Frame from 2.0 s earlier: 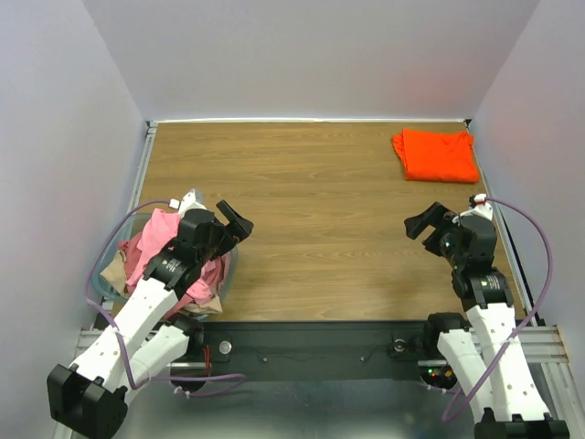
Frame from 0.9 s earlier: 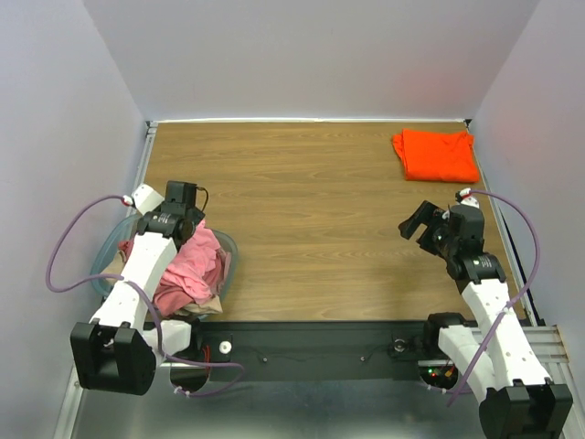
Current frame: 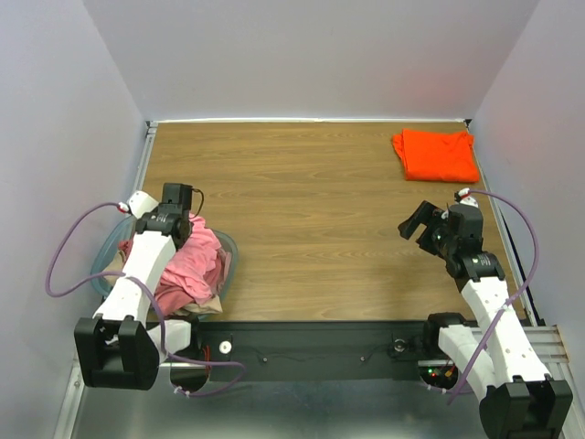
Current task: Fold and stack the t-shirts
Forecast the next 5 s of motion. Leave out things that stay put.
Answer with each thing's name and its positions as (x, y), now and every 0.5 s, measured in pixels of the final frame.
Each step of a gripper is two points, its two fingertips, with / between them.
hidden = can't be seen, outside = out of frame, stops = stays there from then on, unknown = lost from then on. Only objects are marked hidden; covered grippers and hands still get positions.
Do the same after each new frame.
pink t-shirt: (178, 253) (175, 193) (294, 142) (337, 193) (346, 203) (346, 203) (347, 203) (348, 203) (341, 211) (320, 195) (315, 185)
robot's left gripper: (176, 238)/(177, 237) (160, 158)/(160, 158) (315, 96)/(315, 96) (267, 145)/(295, 134) (253, 207)/(281, 197) (265, 221)/(289, 211) (292, 205)/(303, 202) (297, 204)/(297, 204) (294, 174)/(294, 174) (249, 134)/(249, 134) (258, 116)/(258, 116)
robot's right gripper: (400, 226)/(425, 239) (400, 226)/(425, 239) (402, 225)/(428, 239) (422, 221)/(449, 239) (409, 229)/(436, 245) (396, 231)/(422, 247) (389, 230)/(407, 240) (391, 229)/(391, 229) (408, 180)/(408, 180) (465, 141)/(465, 141) (455, 119)/(455, 119)

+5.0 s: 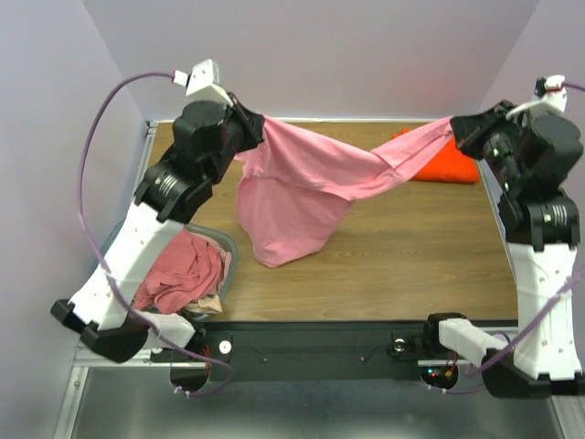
pink t-shirt: (315, 185) (311, 94) (343, 213) (356, 241) (350, 239) (344, 229) (336, 207) stops
translucent blue basket: (165, 265) (165, 265) (165, 265) (165, 265) (165, 265) (165, 265) (165, 265) (165, 265) (156, 264) (151, 263) (151, 263)
dusty red t-shirt: (172, 268) (172, 268) (172, 268) (172, 268) (172, 268) (172, 268) (172, 268) (172, 268) (162, 266) stops
robot's left gripper: (258, 116)/(258, 116) (243, 49)/(243, 49) (273, 252)/(293, 247) (289, 226)/(319, 218) (282, 195)/(308, 187) (272, 221)/(296, 209) (289, 246)/(314, 234) (264, 250)/(290, 235) (247, 275)/(269, 254) (242, 276)/(261, 256) (238, 278)/(256, 262)
robot's right gripper: (455, 118)/(455, 118) (454, 54)/(454, 54) (459, 190)/(461, 192) (431, 194)/(461, 213) (386, 243)/(413, 255) (360, 192)/(386, 198) (335, 157)/(359, 156) (359, 160)/(387, 161) (380, 228)/(407, 240) (383, 229)/(409, 242) (385, 232)/(412, 245)

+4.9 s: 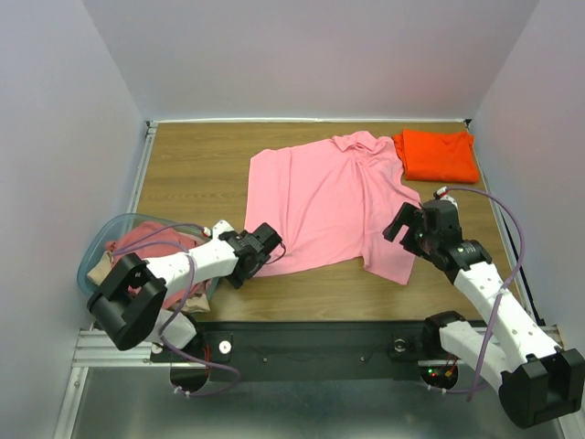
pink t-shirt: (334, 206) (334, 206) (334, 206) (334, 206) (334, 205) (334, 204) (334, 204) (334, 209) (343, 226) (346, 230) (342, 221)
robot's left gripper: (239, 278)/(258, 260) (246, 270)/(246, 270) (250, 263)/(250, 263) (253, 253)/(253, 253) (252, 254)/(252, 254) (250, 254)/(250, 254) (250, 256)/(250, 256) (250, 257)/(250, 257) (252, 272)/(252, 272) (258, 257)/(258, 257) (250, 237)/(250, 237)
robot's right gripper: (385, 232)/(412, 245) (388, 233)/(415, 246) (393, 244)/(420, 262) (394, 268)/(413, 284) (403, 269)/(403, 269) (404, 269)/(404, 269) (408, 272)/(408, 272) (434, 253)/(434, 253) (461, 266)/(461, 266) (449, 257)/(449, 257) (446, 240)/(446, 240)

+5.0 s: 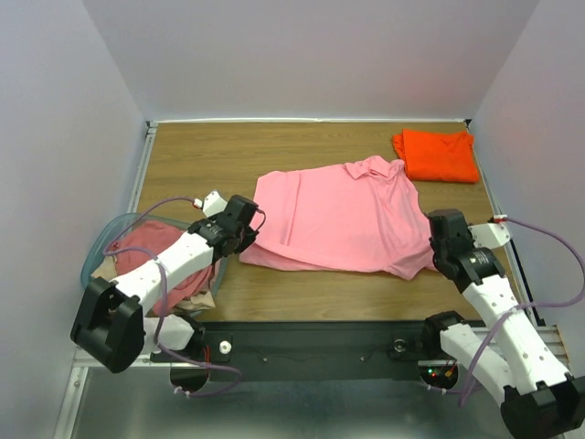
pink t-shirt: (342, 221) (354, 193) (393, 200) (362, 231) (334, 231) (333, 220) (362, 192) (384, 203) (345, 229) (324, 231) (323, 214)
robot's left gripper: (250, 237)/(250, 237) (253, 184)/(253, 184) (199, 139)/(199, 139) (208, 124)/(208, 124) (237, 150)/(237, 150) (245, 155)/(245, 155) (231, 133)/(231, 133) (170, 126)/(170, 126) (190, 125)/(190, 125) (234, 141)/(234, 141) (239, 133)/(239, 133)
robot's right gripper: (446, 240)/(446, 240) (475, 186)/(475, 186) outside (562, 108)/(562, 108) (419, 129)/(419, 129) (412, 138)/(412, 138) (469, 110)/(469, 110) outside (580, 126)/(580, 126) (436, 129)/(436, 129) (407, 135)/(407, 135)

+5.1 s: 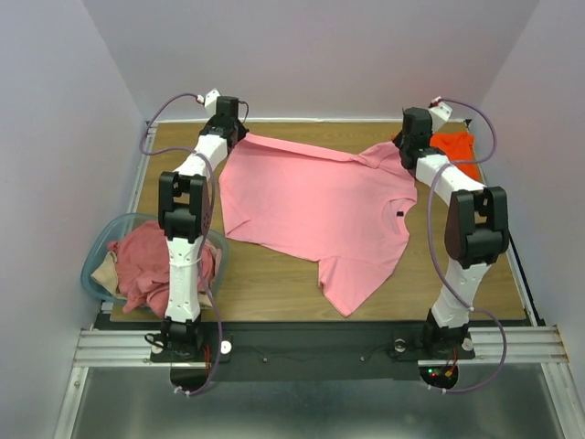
pink t-shirt: (322, 211) (320, 214) (318, 219) (316, 220) (316, 220) (318, 220) (335, 225) (352, 244) (348, 260) (346, 249) (346, 245)
robot's left gripper: (238, 133)/(238, 133) (229, 147)/(229, 147) (227, 150)/(227, 150) (218, 162)/(229, 154) (221, 140)/(241, 126) (246, 163)/(265, 151) (253, 182)/(272, 169) (264, 208)/(285, 196) (255, 216)/(276, 203) (246, 198)/(268, 186) (260, 222)/(286, 212)
robot's right gripper: (408, 135)/(408, 135) (414, 149)/(414, 149) (404, 196)/(404, 196) (400, 210)/(400, 210) (382, 187)/(405, 204) (364, 172)/(387, 184) (376, 170)/(400, 180) (392, 190)/(418, 199) (397, 203)/(424, 214) (395, 180)/(421, 189) (406, 181)/(433, 195)

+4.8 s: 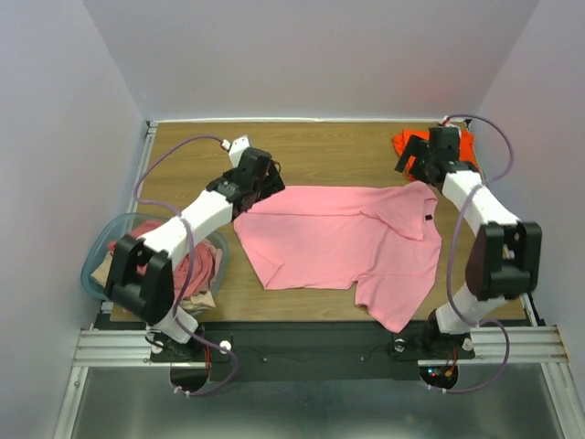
pink t-shirt: (346, 245) (346, 245) (346, 245) (346, 245) (345, 245) (344, 245) (344, 244) (344, 244) (343, 242) (341, 236) (338, 225)
robot's left gripper: (253, 195)/(278, 184) (266, 258)/(290, 251) (272, 264)/(286, 262) (269, 264)/(274, 263) (258, 269)/(258, 269) (243, 263)/(243, 263) (244, 256)/(244, 256) (243, 254)/(243, 254) (244, 254)/(244, 254) (241, 252)/(241, 252) (239, 237)/(239, 237)
robot's right gripper: (401, 168)/(428, 179) (399, 223)/(424, 238) (397, 235)/(421, 251) (397, 236)/(422, 252) (377, 254)/(404, 267) (379, 287)/(407, 304) (389, 301)/(411, 315) (383, 308)/(397, 318) (391, 306)/(391, 306) (396, 269)/(396, 269) (406, 230)/(406, 230)

